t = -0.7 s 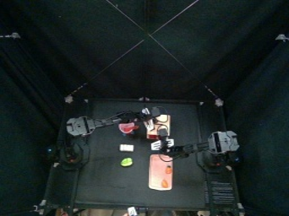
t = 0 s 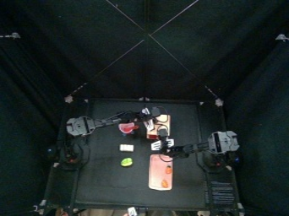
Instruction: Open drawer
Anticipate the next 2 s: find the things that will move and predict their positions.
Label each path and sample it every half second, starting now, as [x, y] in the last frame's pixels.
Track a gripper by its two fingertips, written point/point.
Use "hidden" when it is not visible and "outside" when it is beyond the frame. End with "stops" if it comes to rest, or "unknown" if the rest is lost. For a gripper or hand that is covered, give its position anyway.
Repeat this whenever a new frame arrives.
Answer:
wooden drawer with red front: [158, 130] [158, 134] [158, 138] stops
robot's right gripper: [153, 142]/[158, 140] [152, 146]/[157, 144] [152, 151]/[157, 149] [153, 153]/[158, 151] [153, 154]/[158, 152]

